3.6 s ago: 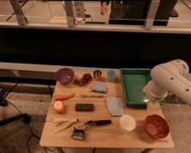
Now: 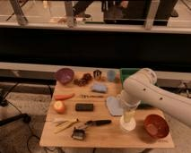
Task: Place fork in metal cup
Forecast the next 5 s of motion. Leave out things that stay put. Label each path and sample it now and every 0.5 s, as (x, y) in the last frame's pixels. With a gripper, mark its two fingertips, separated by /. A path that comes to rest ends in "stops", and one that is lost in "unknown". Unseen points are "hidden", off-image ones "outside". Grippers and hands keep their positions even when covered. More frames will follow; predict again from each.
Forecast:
robot's right gripper: (126, 120)/(117, 98) (122, 121)/(113, 99) (118, 123)/(108, 101) (114, 127)/(104, 106) (110, 132)/(99, 110) (105, 132)/(95, 111) (104, 129)/(93, 108) (96, 114)/(85, 97) (92, 110)/(83, 93) (89, 109)/(84, 92) (89, 107)/(84, 91)

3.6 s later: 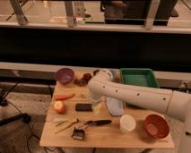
robot's right gripper: (95, 113)/(84, 96) (91, 110)/(84, 92) (89, 109)/(84, 91) (89, 107)/(84, 91) (92, 104)/(87, 88) (92, 106)/(87, 90) (90, 104)/(84, 88) (90, 103)/(84, 87) (91, 100)/(86, 85) (92, 100)/(87, 85) (92, 100)/(88, 86)

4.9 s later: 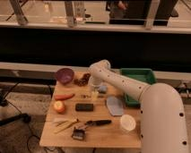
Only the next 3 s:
robot's right gripper: (92, 100)/(88, 85) (91, 99)/(88, 88) (92, 100)/(88, 89) (93, 100)/(90, 89) (93, 97)/(92, 92) (93, 98)/(92, 94) (92, 96)/(92, 96)

